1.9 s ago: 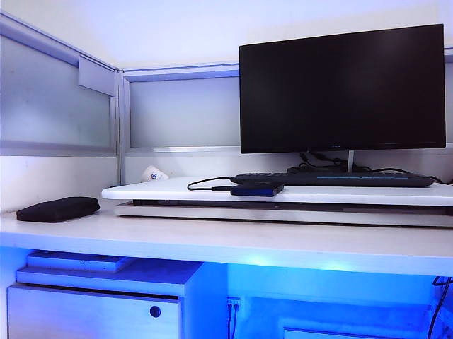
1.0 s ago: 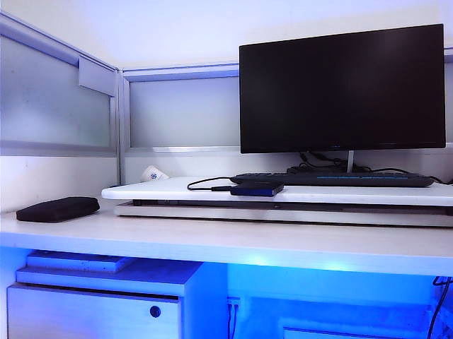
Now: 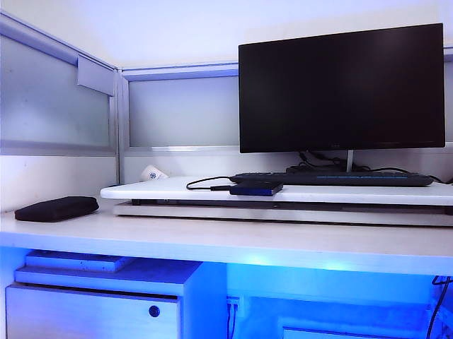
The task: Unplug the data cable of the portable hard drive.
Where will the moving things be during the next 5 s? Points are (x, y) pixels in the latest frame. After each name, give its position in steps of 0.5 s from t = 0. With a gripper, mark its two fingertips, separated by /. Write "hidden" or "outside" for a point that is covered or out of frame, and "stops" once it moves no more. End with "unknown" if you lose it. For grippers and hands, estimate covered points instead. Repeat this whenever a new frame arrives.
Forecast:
black portable hard drive: (258, 188) (258, 188) (258, 188) (258, 188) (258, 188) (258, 188) (258, 188) (258, 188) (258, 188) (259, 185) (264, 172)
black USB data cable: (211, 184) (211, 184) (211, 184) (211, 184) (211, 184) (211, 184) (211, 184) (211, 184) (211, 184) (213, 183) (220, 180)
robot's left gripper: outside outside (95, 22)/outside (147, 105)/(148, 42) (204, 153)/(207, 100) (233, 191)/(237, 143) (242, 195)/(246, 149) (247, 203)/(251, 159) (261, 206)/(265, 163) (261, 198)/(264, 171) (261, 193)/(262, 176)
robot's right gripper: outside outside outside outside (394, 7)/(441, 37) (391, 19)/(438, 47) (381, 44)/(427, 69) (369, 42)/(412, 65) stops

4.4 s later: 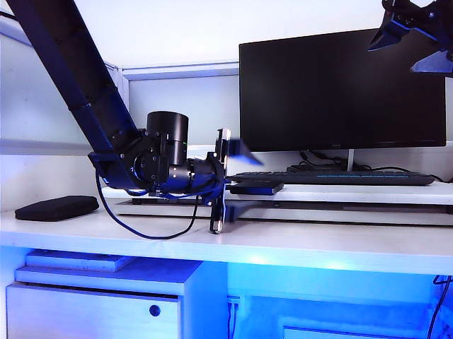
black portable hard drive: (258, 188) (262, 175) (267, 163) (272, 149) (280, 110) (308, 66) (325, 51) (327, 44) (323, 44) (325, 46) (333, 40)
black USB data cable: (211, 184) (219, 181) (226, 178) (235, 175) (261, 159) (305, 122) (325, 109) (328, 102) (329, 95) (335, 93) (351, 82)
robot's left gripper: (261, 204)/(265, 165) (261, 193)/(262, 176) (261, 186)/(261, 182) (274, 153)/(273, 149) (277, 116)/(276, 111) (297, 74)/(296, 69) (308, 61)/(307, 56) (315, 49)/(314, 43) (307, 55)/(306, 50) (306, 55)/(305, 50) (313, 53)/(312, 47)
robot's right gripper: (368, 44)/(411, 67) (368, 44)/(411, 67) (368, 44)/(411, 67) (353, 31)/(386, 58) (344, 22)/(373, 53) (319, 16)/(343, 52) (323, 11)/(342, 39) (328, 17)/(339, 32) (337, 21)/(341, 27) (339, 19)/(341, 22) (363, 17)/(365, 21)

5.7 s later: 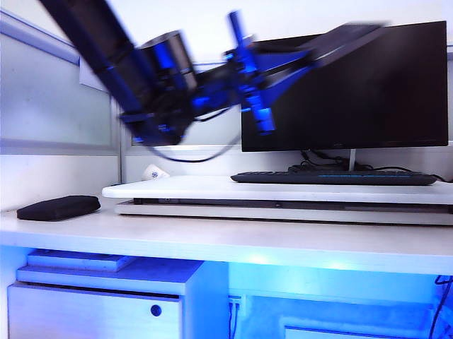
black portable hard drive: (340, 45) (330, 58) (310, 74) (274, 107) (228, 156) (207, 159) (191, 169) stops
black USB data cable: hidden (448, 127) (396, 156) (354, 180) (351, 184) stops
robot's left gripper: (313, 55)/(312, 50) (305, 69)/(304, 63) (300, 75)/(300, 70) (262, 111)/(262, 107) (232, 152)/(234, 149) (202, 163)/(205, 162) (182, 170)/(189, 171) (169, 172)/(203, 176) (167, 164)/(200, 168) (161, 131)/(194, 135) (148, 64)/(185, 63)
robot's right gripper: outside outside (414, 62)/(417, 65) (368, 76)/(397, 100) (368, 100)/(401, 122) (368, 101)/(401, 122) (363, 101)/(396, 122) (357, 103)/(389, 125) (358, 101)/(391, 121) (363, 74)/(397, 93) (373, 3)/(408, 24)

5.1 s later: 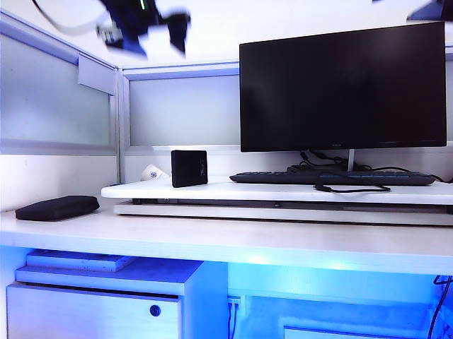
robot's left gripper: (145, 50)/(182, 48) outside outside outside outside outside outside outside outside outside outside
robot's right gripper: outside/(409, 16) outside outside outside outside outside outside outside outside outside outside

